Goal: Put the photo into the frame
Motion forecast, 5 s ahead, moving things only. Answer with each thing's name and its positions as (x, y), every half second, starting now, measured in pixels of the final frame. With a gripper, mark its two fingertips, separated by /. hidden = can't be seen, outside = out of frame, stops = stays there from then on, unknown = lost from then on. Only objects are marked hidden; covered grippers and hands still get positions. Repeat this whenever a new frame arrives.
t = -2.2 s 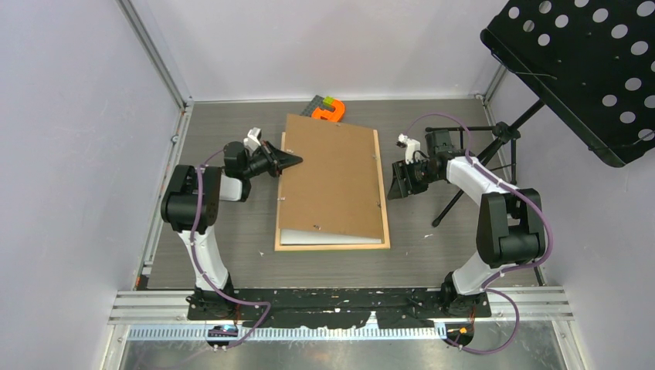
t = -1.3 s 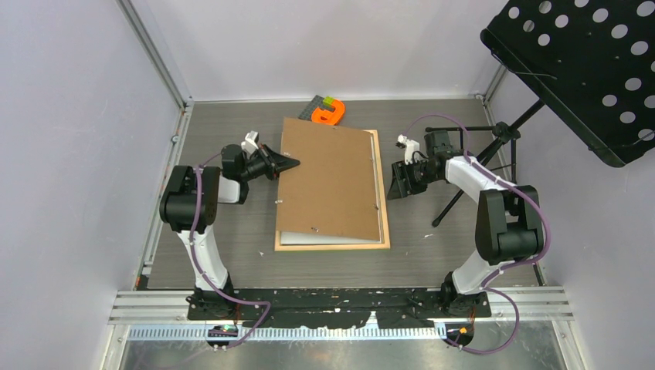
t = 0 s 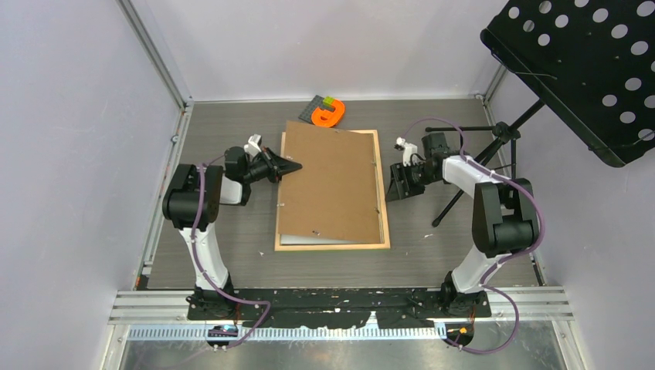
robot's left gripper: (301, 165)/(301, 165) (302, 166)/(302, 166) (302, 167)/(302, 167) (302, 169)/(302, 169) (301, 173)/(302, 173) (300, 179)/(302, 174) (297, 180)/(304, 171) (296, 182)/(307, 170) (294, 184)/(311, 173) (294, 184)/(314, 175) (292, 185)/(315, 179)
robot's right gripper: (387, 199)/(397, 197) (381, 199)/(391, 197) (375, 201)/(384, 200) stops

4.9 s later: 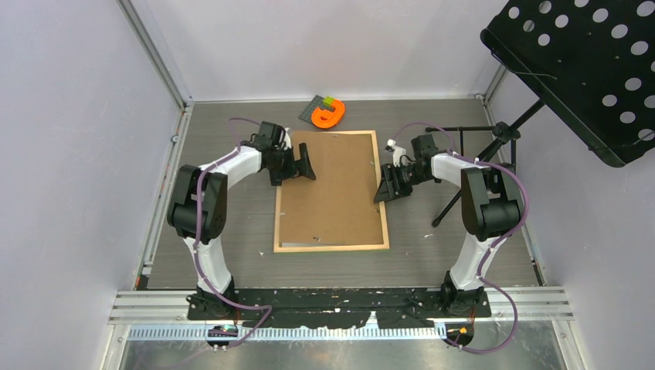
robot's left gripper: (292, 185)/(315, 178) (290, 186)/(314, 181) (287, 187)/(312, 183) (285, 188)/(310, 184) (281, 184)/(307, 182) (277, 181)/(304, 180) (282, 209)/(305, 219) (284, 212)/(305, 224) (281, 217)/(302, 230) stops

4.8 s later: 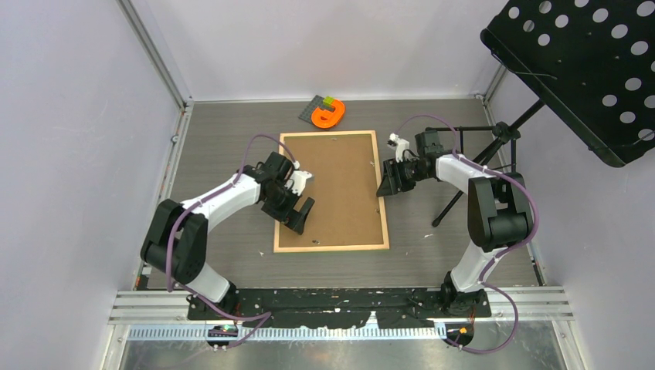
robot's left gripper: (281, 219)/(302, 232) (281, 219)/(302, 232) (282, 215)/(302, 229) (282, 218)/(303, 231) (283, 219)/(303, 232) (284, 222)/(303, 235) (282, 213)/(302, 227) (260, 183)/(286, 192) (269, 194)/(285, 196) (277, 198)/(287, 198) (278, 198)/(284, 198)
robot's right gripper: (377, 195)/(386, 192) (377, 195)/(387, 193) (378, 195)/(387, 192) (379, 195)/(388, 192) (379, 195)/(388, 192) (380, 195)/(389, 192) (380, 194)/(389, 192) (372, 188)/(382, 182) (353, 189)/(363, 177) (359, 190)/(370, 180) (370, 185)/(382, 176)

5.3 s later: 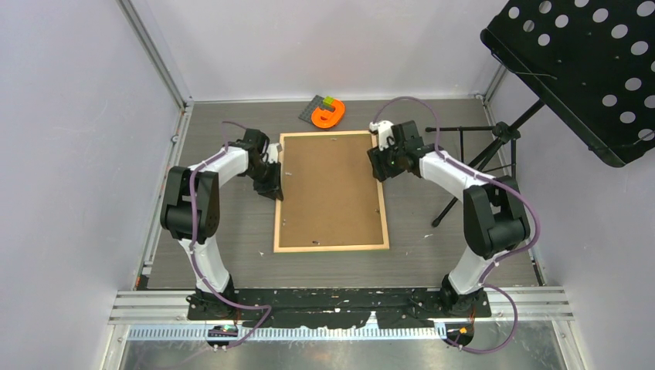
robot's right gripper: (375, 175)/(389, 168) (379, 163)/(393, 158) (374, 168)/(386, 163) (372, 167)/(383, 162) stops

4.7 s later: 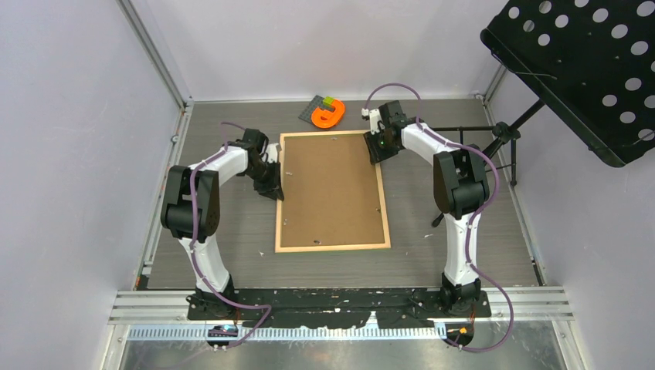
robot's right gripper: (372, 163)/(379, 160) (372, 163)/(379, 160) (373, 163)/(379, 160) (374, 163)/(379, 160) (373, 163)/(379, 159) (369, 164)/(381, 156) (381, 196)/(395, 185) (379, 217)/(390, 205) (377, 218)/(387, 209) (379, 215)/(386, 208) (380, 213)/(386, 208)

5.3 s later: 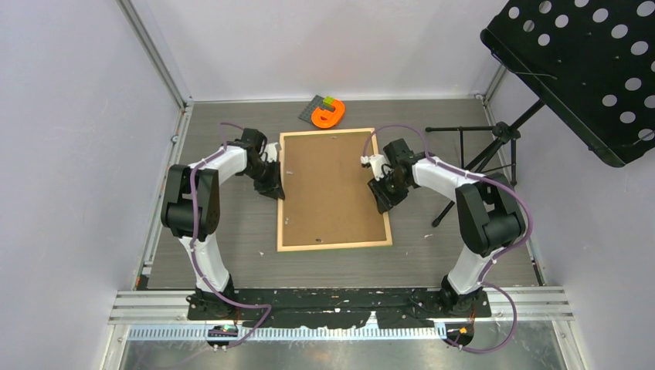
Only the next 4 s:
robot's right gripper: (380, 211)/(386, 206) (374, 204)/(385, 195) (376, 204)/(385, 196) (377, 207)/(386, 199) (379, 207)/(386, 200) (379, 207)/(386, 200) (380, 207)/(386, 199) (382, 206)/(387, 198) (376, 198)/(388, 187)

